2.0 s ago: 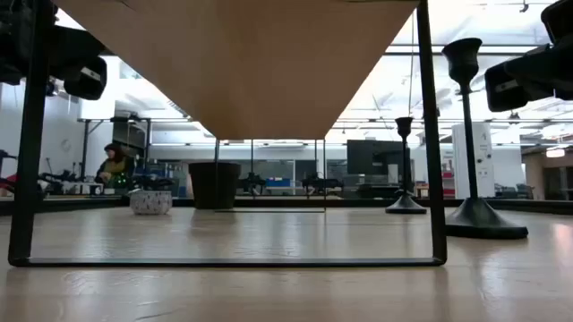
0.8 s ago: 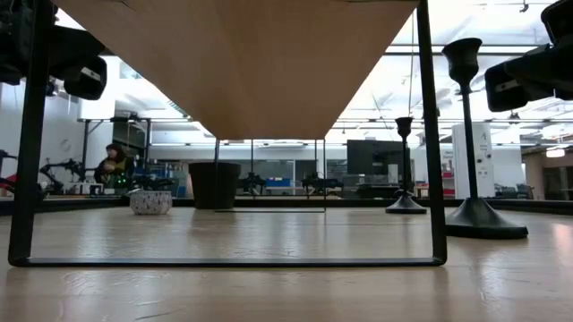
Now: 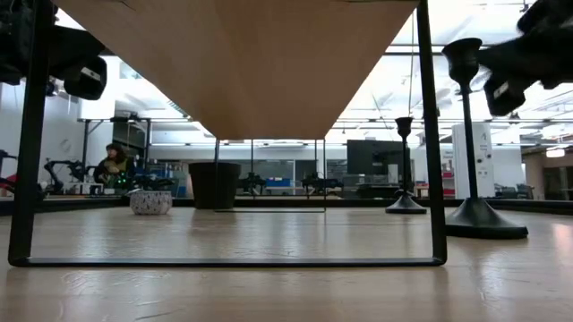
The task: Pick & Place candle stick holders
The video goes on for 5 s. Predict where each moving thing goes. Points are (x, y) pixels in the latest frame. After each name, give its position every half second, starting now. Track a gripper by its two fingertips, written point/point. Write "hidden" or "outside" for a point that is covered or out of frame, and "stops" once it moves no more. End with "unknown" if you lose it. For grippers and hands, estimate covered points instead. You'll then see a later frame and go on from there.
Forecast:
black candlestick holder: (406, 166) (406, 166) (406, 166) (406, 166) (406, 166) (405, 166) (407, 166) (407, 166) (407, 166) (407, 166) (396, 135)
robot's right gripper: (469, 60)/(469, 60) (443, 109)/(447, 118) (428, 130)/(439, 136) (408, 136)/(419, 143) (400, 144)/(412, 147) (401, 143)/(406, 144) (397, 139)/(397, 139) (410, 167)/(410, 167) (403, 159)/(412, 160) (396, 150)/(404, 151) (396, 144)/(396, 145)

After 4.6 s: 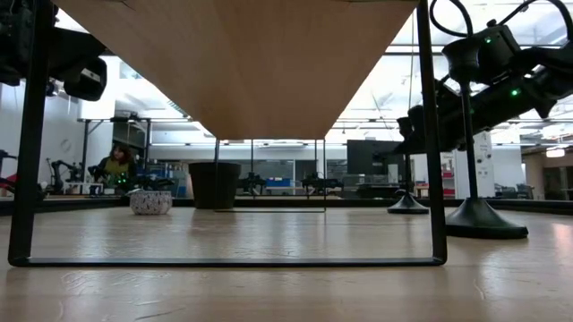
black candlestick holder: (407, 166) (394, 130) (384, 101) hidden hidden hidden hidden hidden hidden hidden hidden
robot's right gripper: (397, 150)/(404, 151) (392, 137)/(393, 137) (370, 69)/(370, 69) (328, 34)/(328, 34) (269, 26)/(269, 26) (249, 54)/(249, 54) (244, 60)/(244, 60) (244, 67)/(244, 68) (242, 71)/(244, 75) (259, 76)/(262, 86) (316, 61)/(312, 74)

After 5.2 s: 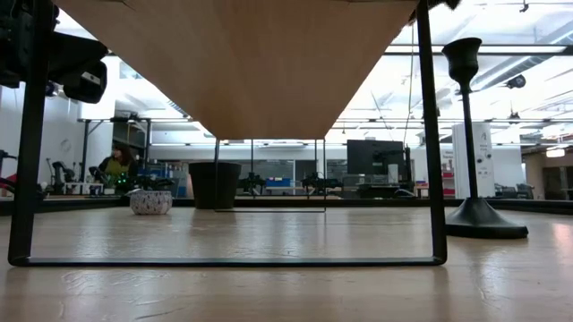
black candlestick holder: (472, 140) (472, 140) (472, 140) (472, 140) (472, 140) (472, 140) (472, 140) (471, 140) (470, 137) (455, 133) (437, 129)
robot's right gripper: (345, 34)/(337, 51) (442, 6)/(418, 33) (482, 82)/(456, 105) (496, 96)/(463, 120) (499, 108)/(463, 130) (475, 103)/(444, 124) (467, 98)/(444, 114) (461, 104)/(451, 110) (456, 106)/(455, 106) (451, 108)/(449, 109) (434, 97)/(433, 98)

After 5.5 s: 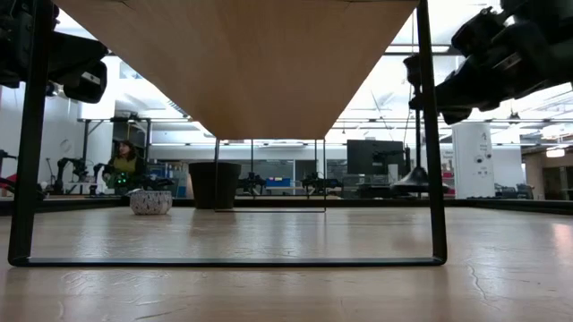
black candlestick holder: (418, 124) (401, 127) (386, 131) (372, 123) (361, 87) (358, 75) (342, 74) hidden hidden hidden hidden
robot's right gripper: (413, 102)/(413, 103) (396, 112)/(396, 113) (381, 115)/(381, 116) (369, 104)/(368, 105) (360, 72)/(360, 73) (358, 56)/(358, 57) (342, 53)/(342, 54) (308, 57)/(308, 58) (299, 62)/(299, 62) (300, 65)/(300, 65) (301, 64)/(300, 67)

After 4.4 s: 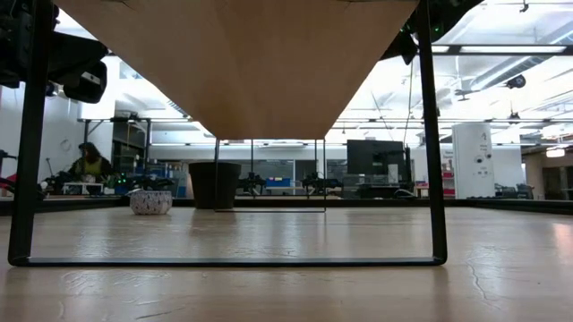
robot's right gripper: (300, 65)/(300, 65) (301, 64)/(300, 66) (303, 54)/(301, 63) (331, 41)/(326, 54) (369, 20)/(357, 40) outside/(418, 17) outside/(539, 62) outside outside outside outside

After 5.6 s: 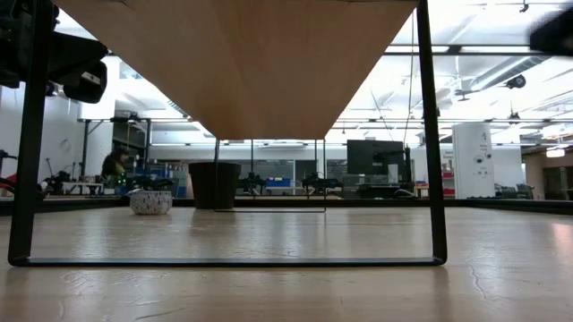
robot's right gripper: outside outside (391, 3)/(391, 3) (341, 11)/(341, 11) (327, 19)/(327, 19) (338, 9)/(338, 9) outside outside outside outside outside

